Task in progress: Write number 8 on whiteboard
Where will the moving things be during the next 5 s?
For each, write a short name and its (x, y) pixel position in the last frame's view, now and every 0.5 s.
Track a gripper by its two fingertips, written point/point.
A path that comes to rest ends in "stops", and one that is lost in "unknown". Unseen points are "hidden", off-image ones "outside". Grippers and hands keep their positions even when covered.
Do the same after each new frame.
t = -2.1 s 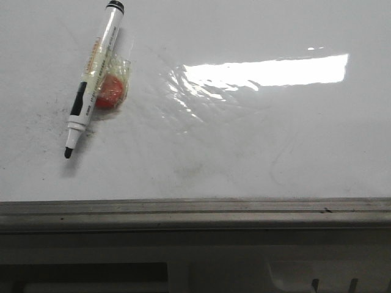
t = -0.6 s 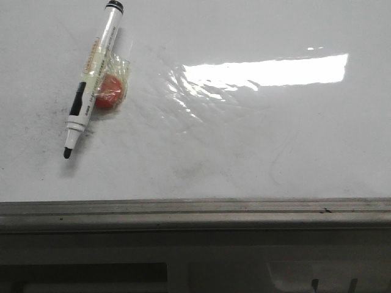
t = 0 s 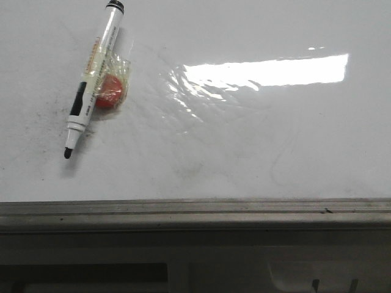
white marker with taped red magnet: (94, 79) (94, 79) (94, 79) (94, 79) (94, 79) (94, 79) (94, 79) (94, 79) (95, 79) (100, 77) (112, 81)
left gripper: outside outside outside outside outside outside outside (84, 92)/(71, 87) (90, 114)/(70, 106) (94, 118)/(75, 110) (93, 128)/(76, 113)

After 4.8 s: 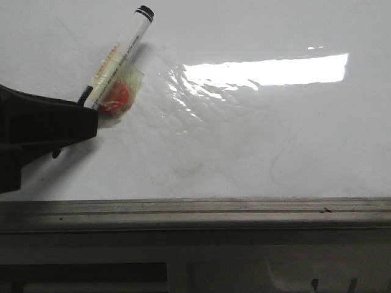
white marker with taped red magnet: (107, 81) (119, 80) (136, 59) (139, 73) (175, 48) (202, 1) (253, 32) (214, 13) (202, 2) (204, 44) (190, 56)
left gripper: (96, 124)/(78, 114) (89, 134)/(73, 111) (106, 123)/(92, 89) (108, 137)/(92, 90) (62, 78)/(42, 52) (14, 38)/(1, 24) (14, 38)/(1, 24) (13, 43)/(1, 29) (13, 45)/(1, 31) (89, 95)/(67, 65) (125, 101)/(108, 77)
right gripper: outside outside (182, 24)/(231, 21) (156, 40)/(193, 37) (178, 18)/(209, 18) outside (259, 1)/(281, 2) outside outside (206, 13)/(237, 11) (190, 19)/(223, 16)

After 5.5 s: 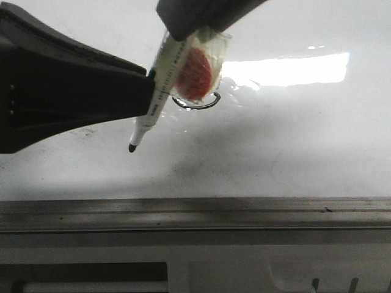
white marker with taped red magnet: (173, 61) (167, 60) (155, 54) (152, 53) (98, 78) (86, 84) (89, 85) stops
left gripper: (152, 97)/(142, 82) (152, 108)/(138, 89) (151, 110)/(127, 87) (149, 110)/(124, 88) (107, 117)/(55, 57) (98, 119)/(42, 51) (90, 120)/(19, 46) outside outside outside outside
right gripper: (169, 26)/(206, 21) (165, 24)/(205, 20) (153, 15)/(195, 11) (145, 9)/(195, 8) (146, 21)/(197, 30) (152, 33)/(203, 43) outside outside outside outside outside

